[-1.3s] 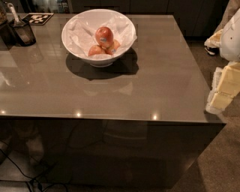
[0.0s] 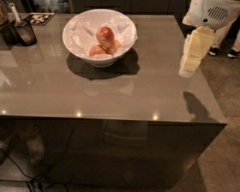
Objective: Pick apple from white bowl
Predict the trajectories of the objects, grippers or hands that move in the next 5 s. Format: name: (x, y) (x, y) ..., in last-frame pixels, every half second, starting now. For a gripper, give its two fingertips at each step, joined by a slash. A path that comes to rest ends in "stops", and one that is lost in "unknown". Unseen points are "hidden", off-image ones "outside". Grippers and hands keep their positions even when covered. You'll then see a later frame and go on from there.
gripper with yellow fingers: (185, 75)/(183, 66) (169, 68)/(167, 58) (144, 48)/(143, 40) (131, 44)/(131, 36) (118, 39)/(118, 32) (105, 36)/(106, 30) (95, 35)/(97, 29) (89, 34)/(91, 29) (86, 36)/(88, 30) (86, 40)/(88, 33) (88, 44)/(91, 37)

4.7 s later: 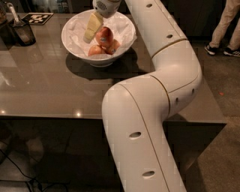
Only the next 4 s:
red apple with sticker: (104, 37) (104, 37) (104, 37) (104, 37) (103, 36) (103, 36) (103, 34) (98, 22) (94, 14)
gripper with yellow fingers: (87, 41)/(89, 35) (90, 44)/(93, 37) (96, 46)/(98, 38) (97, 46)/(100, 36) (99, 45)/(102, 34) (101, 44)/(103, 33) (101, 43)/(102, 31) (95, 32)/(98, 20) (91, 25)/(94, 14)

